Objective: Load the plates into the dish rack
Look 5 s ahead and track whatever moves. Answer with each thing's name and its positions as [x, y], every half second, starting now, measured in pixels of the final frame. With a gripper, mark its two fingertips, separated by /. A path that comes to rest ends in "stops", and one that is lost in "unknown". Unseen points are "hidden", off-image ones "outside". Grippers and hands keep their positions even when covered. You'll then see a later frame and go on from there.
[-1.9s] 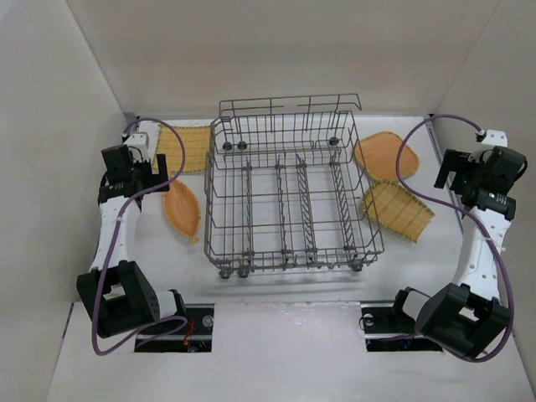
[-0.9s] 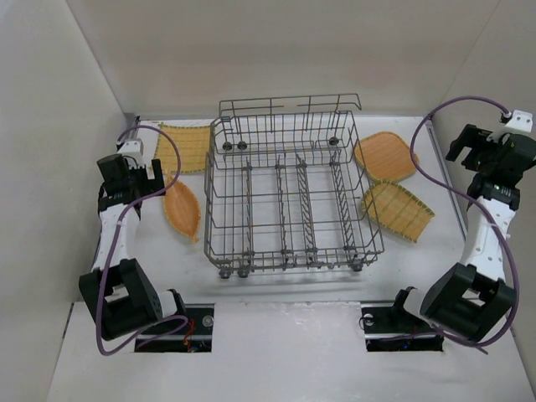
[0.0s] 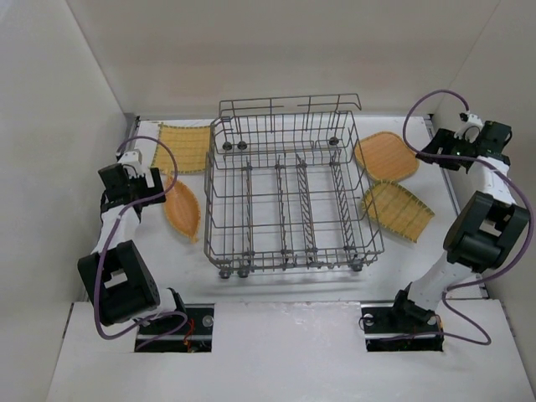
rounded orange woven plate: [386, 157] [386, 157] [386, 157] [384, 155] [380, 153] [383, 156] [410, 163] [428, 163] [443, 151] [426, 129] [386, 116]
robot's left gripper: [131, 196]/[161, 191] [105, 201]/[136, 192] [99, 199]/[129, 188] [101, 202]/[131, 190] stops
robot's right gripper: [418, 155]/[433, 159] [418, 170]/[429, 178] [411, 172]/[417, 179] [410, 159]/[414, 167] [406, 160]/[408, 165] [407, 166]/[408, 167] [446, 157]/[447, 158] [455, 155]/[457, 157] [472, 135]/[474, 136] [452, 76]/[455, 76] [379, 79]/[381, 78]

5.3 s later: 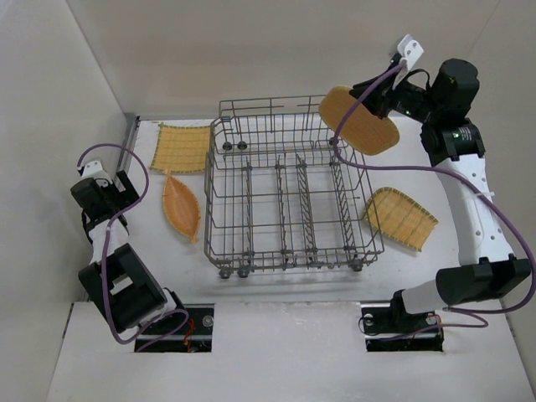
rounded orange woven plate: [359, 121] [336, 136] [324, 143] [316, 146] [316, 150] [318, 157] [320, 163] stops
robot's right gripper: [350, 89]/[352, 87] [331, 114]/[332, 111] [317, 127]/[317, 124] [315, 131]/[315, 128] [313, 134]/[313, 131] [313, 143]/[313, 141] [318, 152]/[320, 129] [392, 137]/[415, 123] [437, 198]/[449, 206] [410, 194]/[425, 188] [422, 199]/[432, 188]

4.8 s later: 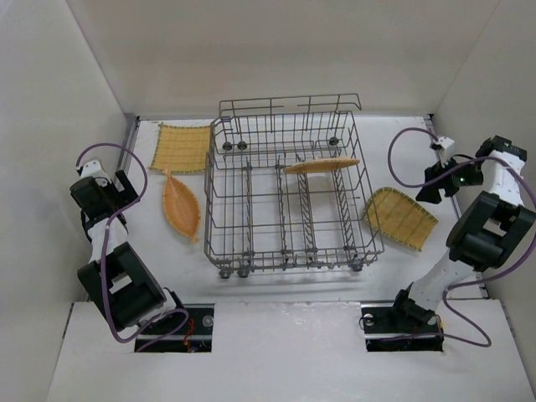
scoop-shaped yellow bamboo plate: [401, 218] [401, 218] [401, 218] [400, 221] [404, 217] [422, 195] [427, 171] [379, 176] [332, 181] [322, 196] [321, 201]
robot's right gripper: [416, 199]/[428, 189] [426, 197]/[435, 187] [412, 206]/[419, 196] [408, 210]/[409, 209] [414, 202]/[414, 201] [436, 189]/[437, 188] [450, 165]/[451, 164] [388, 151]/[389, 150] [351, 167]/[352, 166] [334, 186]/[334, 185] [334, 187]/[335, 186]

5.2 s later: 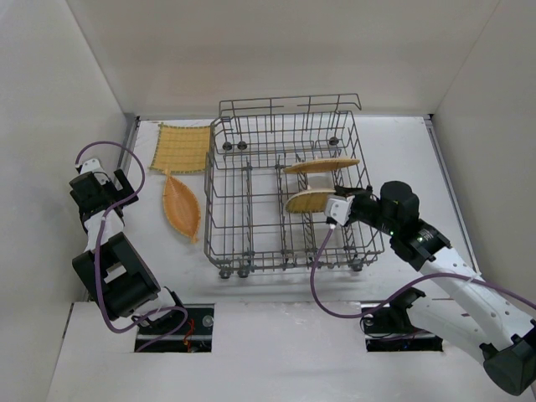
scoop-shaped yellow bamboo plate: [322, 201] [328, 204] [330, 208] stops
robot's left gripper: [100, 206]/[129, 193] [100, 206]/[129, 193] [99, 206]/[128, 193] [99, 206]/[128, 193] [108, 201]/[138, 191] [113, 192]/[143, 184] [142, 195]/[164, 185] [159, 221]/[173, 210] [166, 226]/[176, 215] [168, 214]/[172, 209] [167, 212]/[169, 211]
robot's right gripper: [335, 187]/[335, 186] [341, 197]/[341, 196] [340, 212]/[346, 192] [355, 186]/[370, 166] [419, 187]/[446, 182] [422, 213]/[446, 212] [423, 214]/[447, 215] [426, 208]/[450, 209] [431, 201]/[455, 202] [430, 197]/[454, 197] [430, 196]/[454, 196]

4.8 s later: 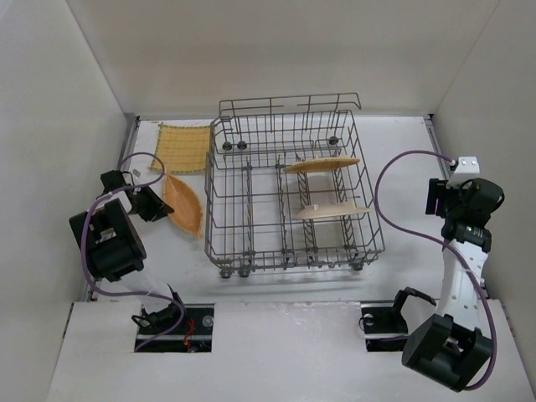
leaf-shaped orange woven plate: [183, 204] [164, 199] [131, 160] [162, 121] [211, 109] [252, 126] [260, 130] [265, 134] [270, 144] [273, 151] [274, 155]
robot's left gripper: [170, 212]/[172, 210] [150, 206]/[152, 205] [115, 166]/[117, 165] [140, 111]/[143, 112] [191, 96]/[194, 99] [240, 120]/[242, 122] [253, 139]/[255, 141] [252, 124]/[253, 127] [261, 132]/[262, 135] [266, 137]/[266, 140] [267, 141]/[267, 144]
robot's right gripper: [431, 197]/[455, 197] [424, 202]/[449, 202] [427, 203]/[453, 204] stops

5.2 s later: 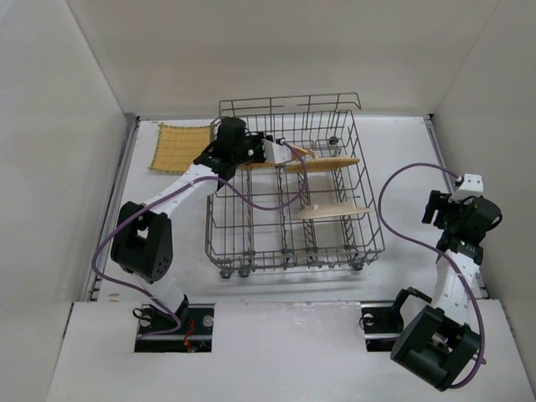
leaf-shaped orange woven plate: [274, 157] [271, 162] [269, 162] [265, 165] stops
robot's left gripper: [266, 140]/[267, 143] [265, 147]/[266, 149] [266, 148]/[268, 160] [267, 158]/[269, 172] [254, 138]/[262, 162] [229, 103]/[249, 125] [137, 128]/[155, 126] [141, 171]/[150, 161] [151, 181]/[157, 169] [152, 181]/[157, 169] [161, 170]/[166, 151]

